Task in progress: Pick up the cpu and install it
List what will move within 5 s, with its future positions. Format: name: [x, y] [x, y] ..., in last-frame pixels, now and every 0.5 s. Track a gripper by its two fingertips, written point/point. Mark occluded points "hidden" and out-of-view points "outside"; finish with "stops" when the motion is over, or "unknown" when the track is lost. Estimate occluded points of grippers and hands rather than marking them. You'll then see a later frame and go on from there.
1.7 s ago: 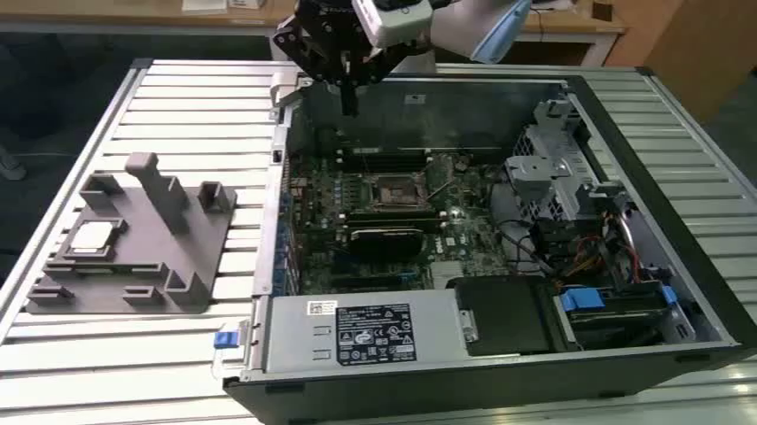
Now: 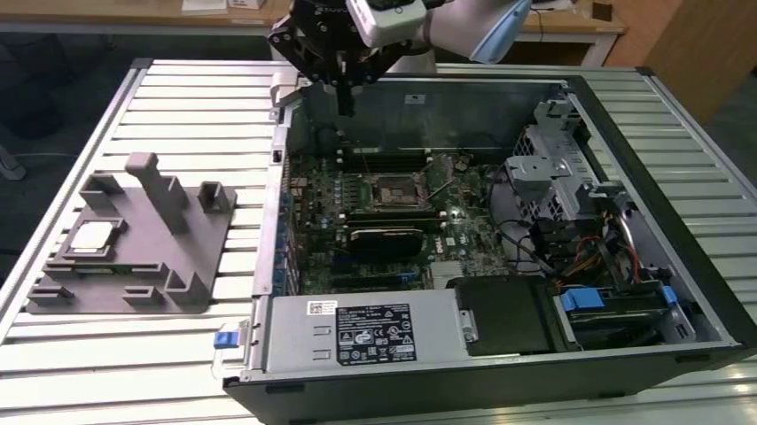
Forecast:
gripper: [344, 111]/[343, 111] [335, 111]/[335, 111] [328, 111]/[328, 111] [321, 112]/[321, 112] [313, 114]/[312, 114] [306, 115]/[305, 115] [299, 117]/[299, 117] [291, 118]/[290, 118] [282, 119]/[282, 119] [274, 120]/[273, 120] [264, 122]/[264, 121]

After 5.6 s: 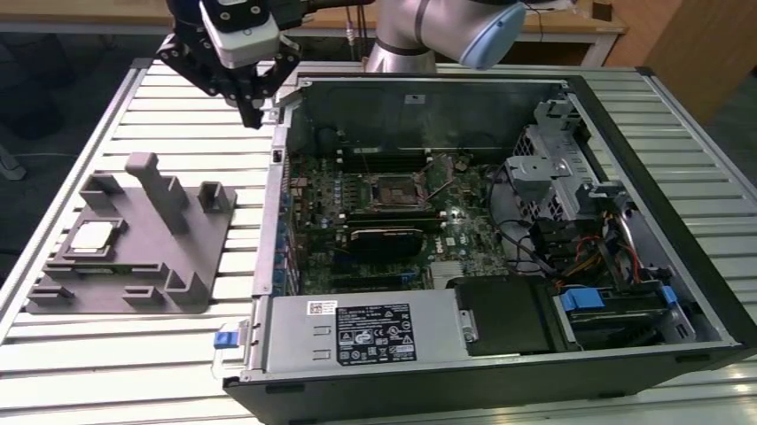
gripper: [252, 123]/[252, 123] [242, 124]/[241, 124] [231, 125]/[230, 125] [221, 126]/[220, 126] [211, 127]/[210, 127] [200, 128]/[200, 128] [189, 129]/[188, 128] [178, 130]/[178, 130] [169, 132]/[169, 132] [161, 134]/[161, 134] [155, 135]/[155, 135]

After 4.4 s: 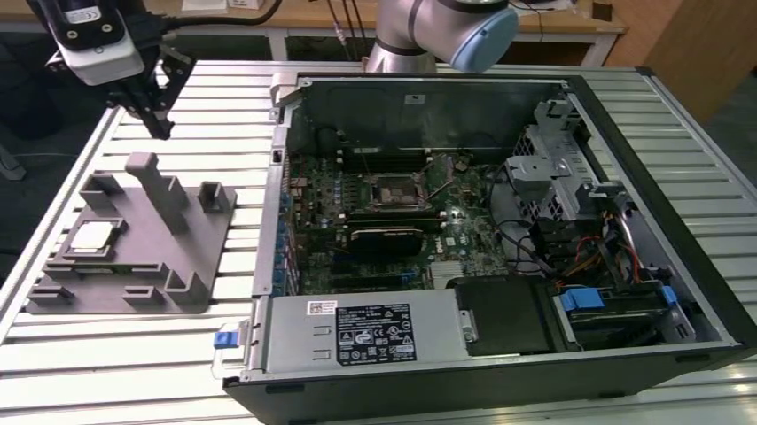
gripper: [162, 133]/[162, 133] [157, 135]/[156, 135] [149, 137]/[149, 137] [141, 139]/[140, 139] [133, 141]/[132, 141] [125, 143]/[125, 143] [117, 145]/[117, 145] [108, 147]/[108, 147] [100, 149]/[99, 149] [93, 152]/[93, 152] [90, 154]/[89, 154]

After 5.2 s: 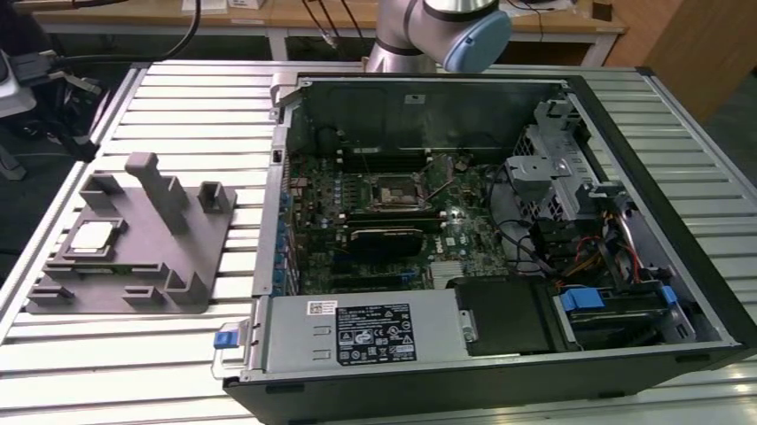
gripper: [89, 156]/[89, 156] [87, 159]/[86, 159] [84, 162]/[84, 162] [83, 164]/[83, 164] [83, 164]/[82, 164] [83, 164]/[82, 164] [83, 164]/[82, 164] [84, 168]/[83, 168] [86, 174]/[85, 174] [88, 180]/[88, 179] [90, 185]/[90, 185]

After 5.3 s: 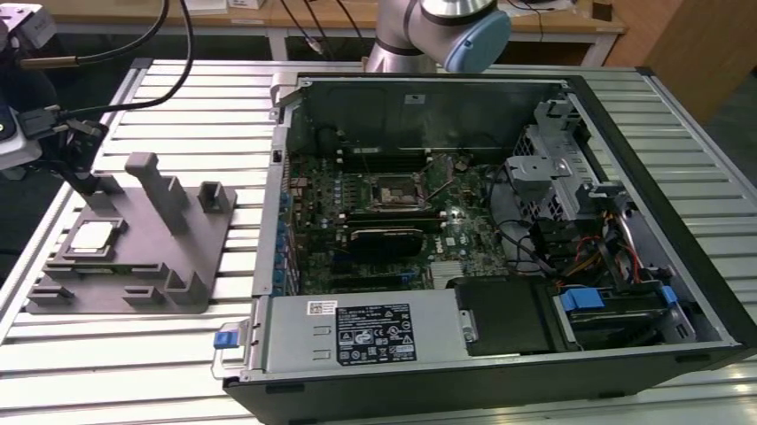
gripper: [91, 188]/[90, 188] [91, 194]/[91, 194] [92, 199]/[92, 199] [93, 203]/[93, 203] [95, 207]/[95, 207] [96, 211]/[96, 211] [98, 215]/[97, 215] [99, 219]/[98, 219] [99, 222]/[98, 222] [96, 225]/[96, 225] [93, 228]/[92, 228]

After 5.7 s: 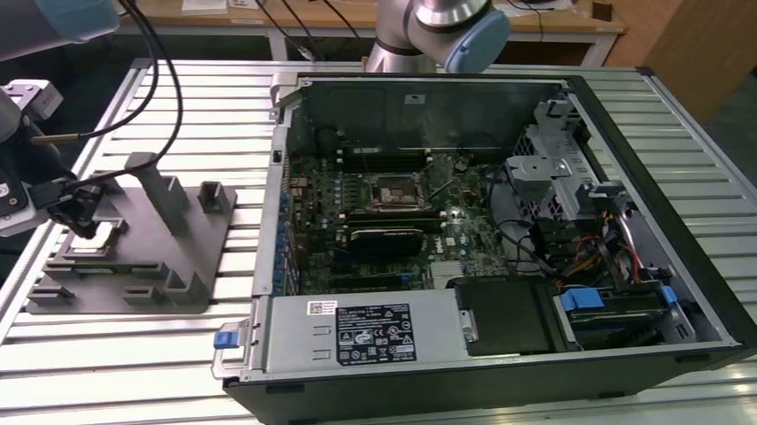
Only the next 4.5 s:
gripper: [91, 232]/[91, 232] [92, 235]/[92, 235] [93, 236]/[93, 236] [92, 236]/[92, 236] [92, 237]/[91, 237] [94, 237]/[89, 237] [101, 237]/[82, 236] [106, 236]/[74, 235] stops

